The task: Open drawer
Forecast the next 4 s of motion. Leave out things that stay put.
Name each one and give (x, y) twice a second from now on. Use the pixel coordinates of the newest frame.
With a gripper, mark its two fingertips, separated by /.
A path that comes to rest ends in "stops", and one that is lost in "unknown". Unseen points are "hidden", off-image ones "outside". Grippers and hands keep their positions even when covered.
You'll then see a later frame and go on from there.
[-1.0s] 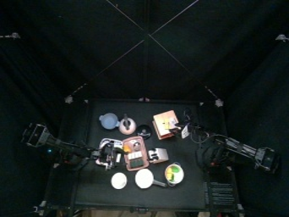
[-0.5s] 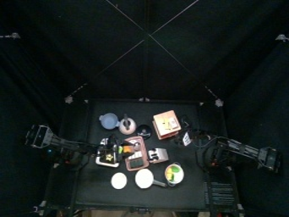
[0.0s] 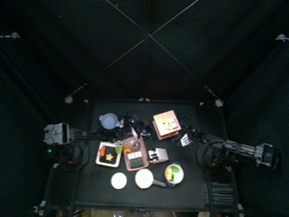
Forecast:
wooden drawer with red front: (167, 129) (167, 129) (166, 128) (166, 128) (166, 128) (168, 130) (171, 135) (173, 138) (174, 140)
red toy fruit: hidden hidden hidden hidden hidden hidden (171, 135) (173, 139) (174, 141)
robot's left gripper: (145, 121)/(148, 125) (157, 117)/(160, 121) (159, 119)/(162, 123) (158, 119)/(162, 123) stops
robot's right gripper: (173, 140)/(179, 136) (170, 140)/(176, 135) (168, 139)/(173, 135) (166, 136)/(172, 132) (169, 135)/(173, 132) (171, 139)/(175, 136) (173, 145)/(177, 142) (175, 149)/(179, 146) (177, 151)/(181, 148)

